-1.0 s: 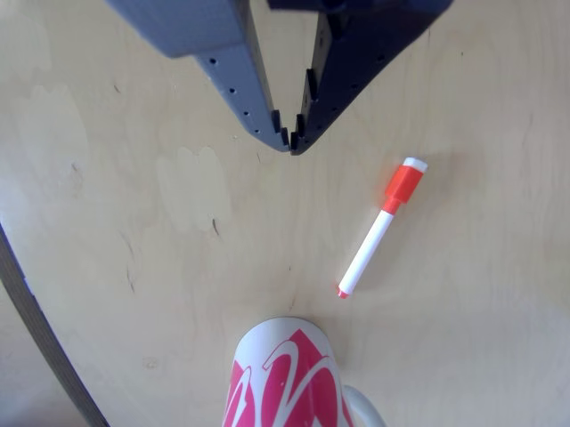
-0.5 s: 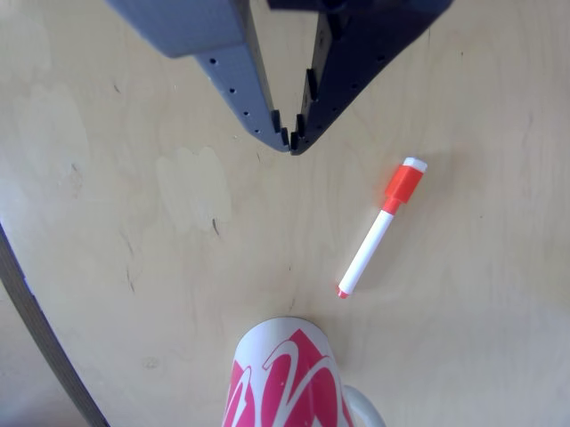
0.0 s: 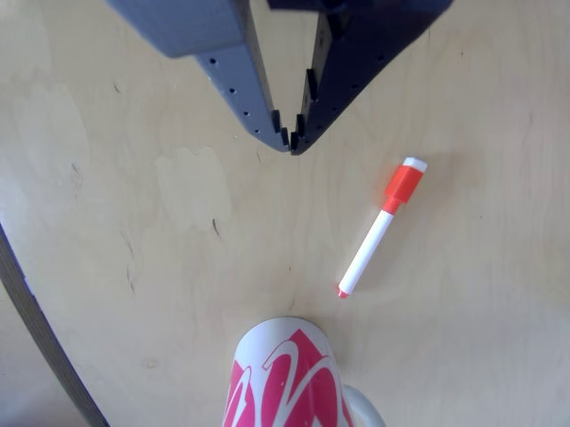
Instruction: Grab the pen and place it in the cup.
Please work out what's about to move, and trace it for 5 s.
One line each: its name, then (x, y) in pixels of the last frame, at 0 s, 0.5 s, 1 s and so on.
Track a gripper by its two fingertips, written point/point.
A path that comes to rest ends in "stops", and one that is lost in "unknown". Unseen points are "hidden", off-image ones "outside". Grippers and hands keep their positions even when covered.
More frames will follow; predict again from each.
white marker pen with red cap: (380, 227) (374, 175) (354, 130) (270, 147) (264, 108) (280, 112) (274, 132) (253, 161) (248, 145) (240, 142) (276, 159)
gray and black robot gripper: (288, 150)/(294, 154) (267, 152)/(294, 154) (220, 156)/(294, 154) (198, 156)/(294, 154) (194, 155)/(294, 154) (172, 151)/(294, 154) (148, 146)/(294, 154) (138, 144)/(294, 154) (138, 144)/(294, 154) (165, 149)/(294, 154) (253, 153)/(295, 154)

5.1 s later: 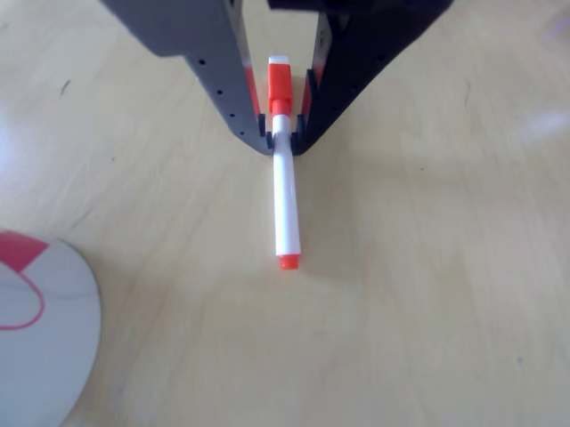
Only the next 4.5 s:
white marker pen with red cap: (283, 162) (283, 162) (283, 162) (283, 162) (283, 162) (283, 162) (283, 162) (290, 154) (302, 140) (313, 126)
gray and black robot gripper: (271, 154)/(295, 154) (271, 154)/(295, 154) (271, 154)/(295, 154) (271, 154)/(295, 154) (271, 154)/(295, 154) (271, 154)/(295, 154) (271, 154)/(295, 154) (236, 150)/(295, 154) (178, 145)/(294, 154) (119, 139)/(294, 154)

